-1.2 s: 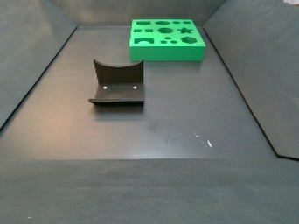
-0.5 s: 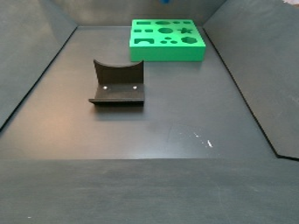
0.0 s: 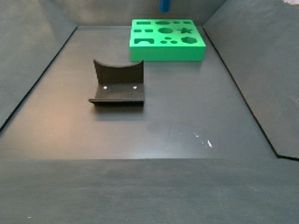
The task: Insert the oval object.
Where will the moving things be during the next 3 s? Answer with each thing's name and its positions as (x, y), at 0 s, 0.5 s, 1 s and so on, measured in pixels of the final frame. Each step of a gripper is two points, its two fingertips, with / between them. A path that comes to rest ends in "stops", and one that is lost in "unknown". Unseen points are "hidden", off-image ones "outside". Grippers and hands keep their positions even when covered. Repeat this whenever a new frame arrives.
blue oval peg: (164, 5) (163, 6) (164, 8) (162, 10) (160, 11) (163, 11) (169, 13)
robot gripper: outside outside (166, 0)/(165, 0) (162, 3)/(162, 1) (159, 5)/(160, 2) (162, 7)/(163, 4) (167, 13)/(169, 9)

